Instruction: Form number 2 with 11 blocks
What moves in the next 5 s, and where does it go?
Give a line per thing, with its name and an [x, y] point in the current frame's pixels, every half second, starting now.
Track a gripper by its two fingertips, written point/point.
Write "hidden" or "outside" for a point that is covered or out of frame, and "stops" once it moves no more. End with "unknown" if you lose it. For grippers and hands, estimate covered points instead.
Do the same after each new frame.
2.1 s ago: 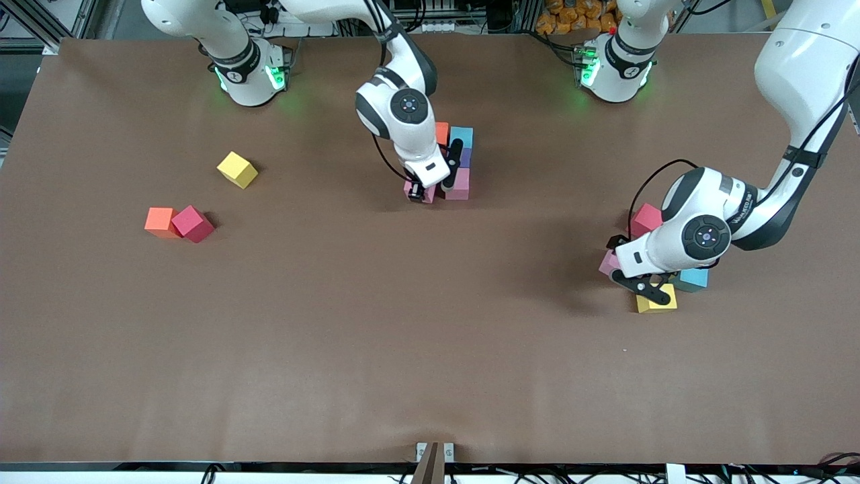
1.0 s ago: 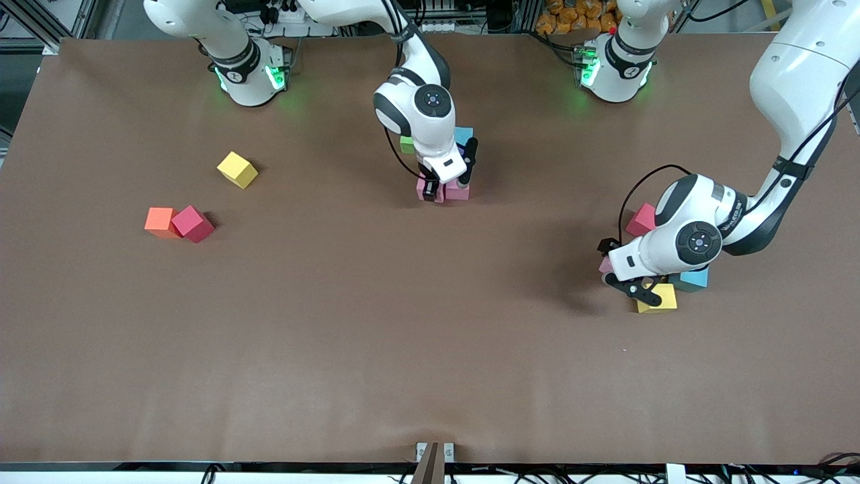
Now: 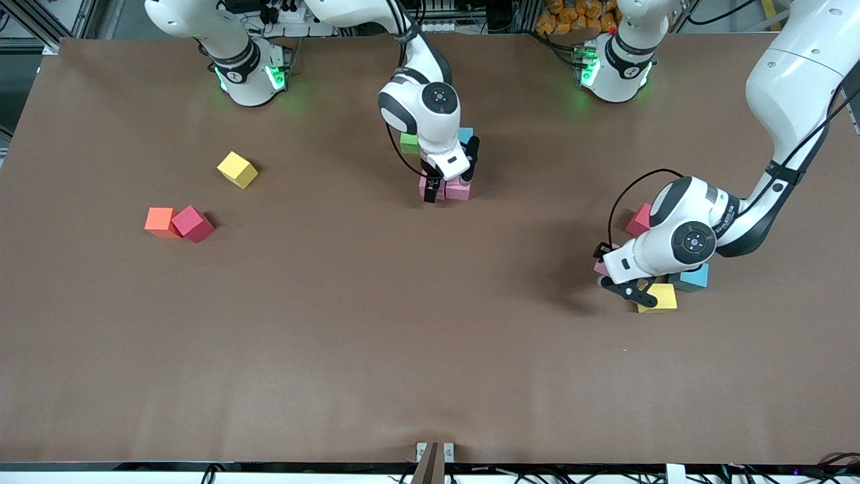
pink block: [607, 263] [587, 261] [567, 253] [535, 236] [481, 214] [428, 196] [396, 182] [388, 175] [391, 173] [397, 177] [402, 182]
robot's left gripper: [602, 261]/[624, 270] [579, 261]/[603, 267] [560, 256]/[585, 257] [529, 240]/[553, 237] [473, 218]/[495, 207] [425, 203]/[442, 185] [393, 191]/[401, 171] [386, 184]/[391, 164] [392, 184]/[395, 163] [400, 186]/[403, 167] [403, 191]/[406, 172]
robot's right gripper: [432, 199]/[438, 172] [434, 198]/[441, 170] [425, 198]/[433, 168] [352, 227]/[372, 195] [258, 256]/[291, 230] [196, 254]/[229, 231] [192, 234]/[221, 212] [175, 234]/[203, 212] [177, 232]/[205, 212] [180, 230]/[205, 211] [186, 229]/[203, 216]

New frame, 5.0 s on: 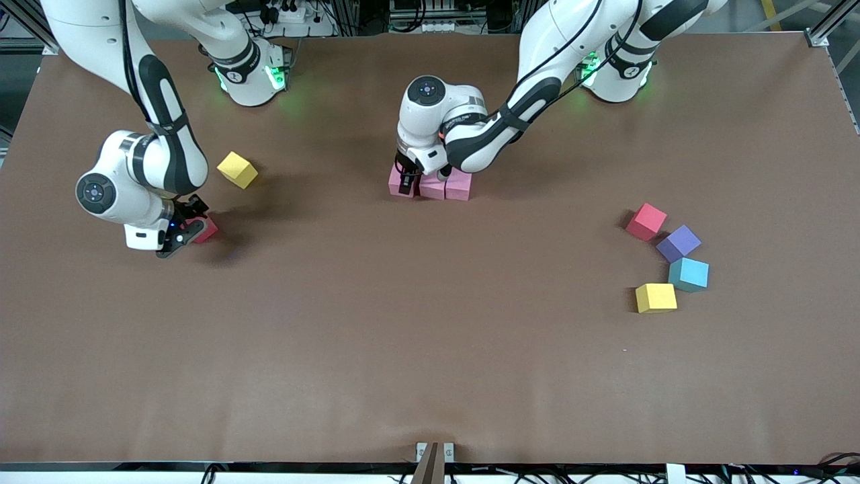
red block: [200, 229] [207, 237] [222, 236] [256, 234] [283, 230] [307, 229] [318, 222] [328, 215] [342, 209] [362, 203] [385, 209]
robot's left gripper: [403, 191]/[406, 172] [405, 194]/[408, 175] [406, 191]/[410, 173] [407, 190]/[411, 171] [408, 190]/[412, 171] [416, 196]/[421, 170] [418, 199]/[422, 170] [415, 188]/[420, 158] [426, 192]/[431, 160] [463, 215]/[468, 180] [504, 241]/[516, 207]
robot's right gripper: [186, 229]/[203, 216] [192, 237]/[209, 223] [207, 237]/[223, 221] [241, 235]/[255, 219] [271, 231]/[285, 214] [293, 228]/[309, 214] [296, 226]/[314, 214] [306, 214]/[324, 204] [320, 206]/[340, 199] [350, 194]/[372, 191] [376, 204]/[397, 207]

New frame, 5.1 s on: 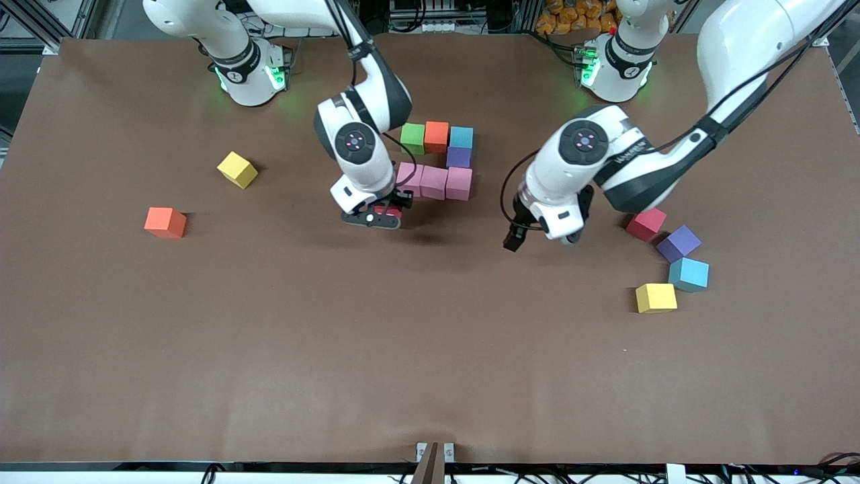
red block: [388, 210] [401, 210] [402, 209] [403, 208] stops
robot's left gripper: [508, 244]/[521, 210] [550, 266]/[569, 234] [577, 279]/[600, 252] [609, 284]/[641, 265] [651, 274]/[690, 268] [660, 255]/[700, 260] [635, 229]/[674, 240] [637, 217]/[670, 237] [628, 212]/[659, 233] [638, 211]/[670, 231] [636, 210]/[667, 229]
robot's right gripper: [379, 205]/[401, 207] [394, 199]/[414, 202] [395, 198]/[415, 201] [396, 198]/[416, 200] [396, 198]/[416, 200] [392, 196]/[421, 200] [390, 198]/[422, 202] [353, 216]/[388, 217] [294, 229]/[332, 225] [244, 240]/[282, 232] [208, 247]/[244, 234]

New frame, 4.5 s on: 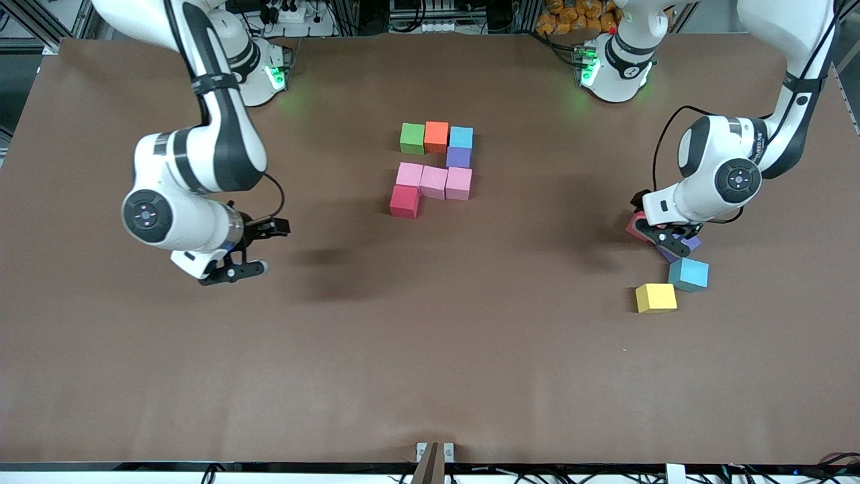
red block: [646, 222] [646, 222] [646, 222] [646, 222] [645, 225] [640, 237] hidden hidden hidden hidden [437, 245]
robot's left gripper: [638, 211]/[669, 231] [636, 210]/[667, 229] [636, 210]/[667, 228] [633, 211]/[663, 229] [635, 216]/[654, 228] [636, 228]/[657, 237] [597, 246]/[622, 252] [536, 255]/[562, 258] [496, 259]/[521, 262] [456, 253]/[482, 254] [424, 249]/[449, 250]
robot's right gripper: [245, 240]/[284, 232] [209, 247]/[245, 234] [177, 256]/[210, 236] [156, 254]/[183, 230] [153, 246]/[173, 218] [146, 239]/[158, 207] [162, 240]/[167, 207] [162, 241]/[166, 208] [162, 232]/[165, 199] [161, 232]/[164, 200] [164, 229]/[166, 208]

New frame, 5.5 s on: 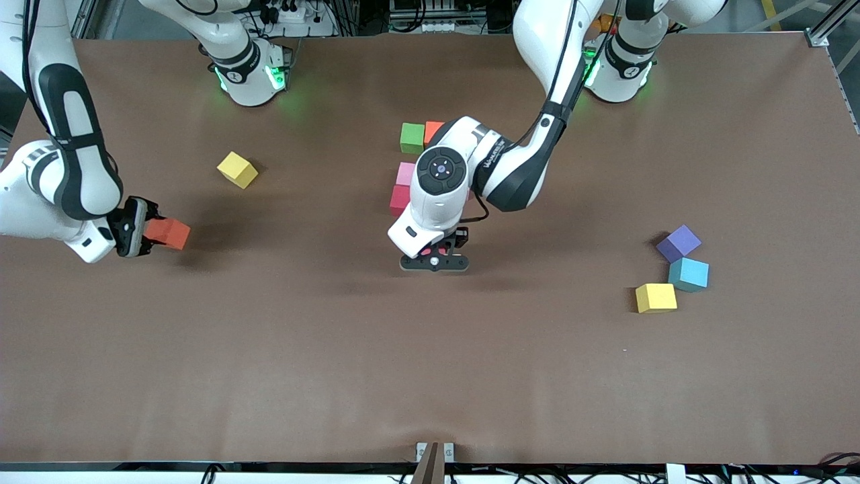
red block: [433, 245] [423, 241] [414, 242] [409, 237] [406, 234] stops
orange block: [168, 234] [169, 252] [165, 266] [178, 271] [193, 273] [207, 269] [208, 269] [208, 269] [208, 269] [218, 269] [272, 264]
robot's left gripper: [417, 248]/[442, 249] [405, 242]/[429, 242] [389, 245]/[412, 244] [382, 233]/[404, 234] [386, 229]/[408, 231] [389, 226]/[410, 229] [390, 227]/[412, 230] [389, 226]/[414, 229] [385, 222]/[420, 226] [420, 232]/[459, 233] [513, 258]/[557, 255]
robot's right gripper: [163, 241]/[167, 220] [162, 258]/[172, 237] [154, 272]/[167, 252] [168, 274]/[183, 255] [186, 273]/[204, 258] [200, 268]/[219, 256] [199, 268]/[219, 256] [199, 268]/[219, 256] [199, 268]/[219, 256] [209, 268]/[228, 255] [259, 266]/[277, 249]

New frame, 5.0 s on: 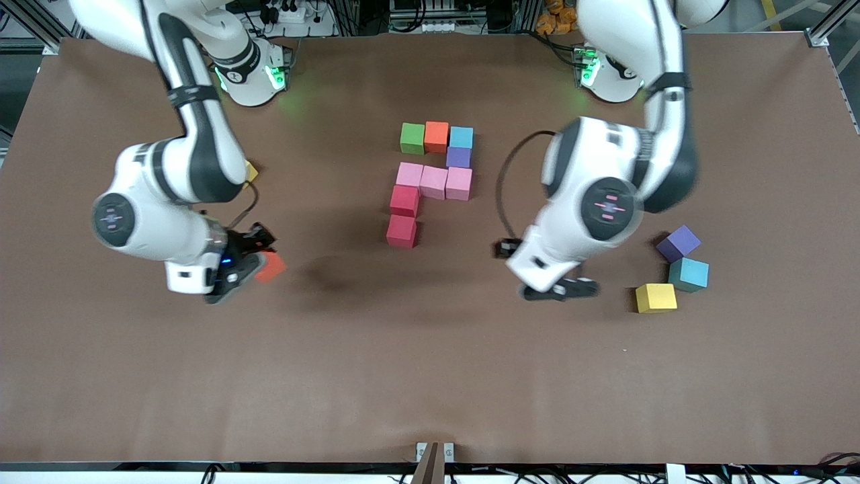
orange block: [266, 265] [358, 253] [415, 244] [440, 234] [433, 233] [426, 233] stops
yellow block: [656, 298] [656, 298] [656, 298] [656, 298] [656, 298] [656, 298] [656, 298] [650, 298] [644, 298] [636, 298] [619, 296]
robot's left gripper: [505, 256]/[549, 253] [614, 275]/[659, 274] [656, 281]/[697, 280] [651, 284]/[691, 284] [645, 298]/[684, 300] [641, 300]/[678, 304] [639, 295]/[676, 301] [645, 296]/[672, 301] [649, 299]/[673, 303] [625, 296]/[649, 297] [604, 286]/[629, 289]
robot's right gripper: [254, 266]/[273, 250] [344, 255]/[358, 236] [405, 249]/[415, 228] [435, 240]/[440, 219] [426, 245]/[428, 223] [421, 243]/[423, 222] [418, 243]/[419, 222] [419, 243]/[421, 222] [418, 243]/[420, 222] [413, 251]/[417, 217] [414, 244]/[419, 210]

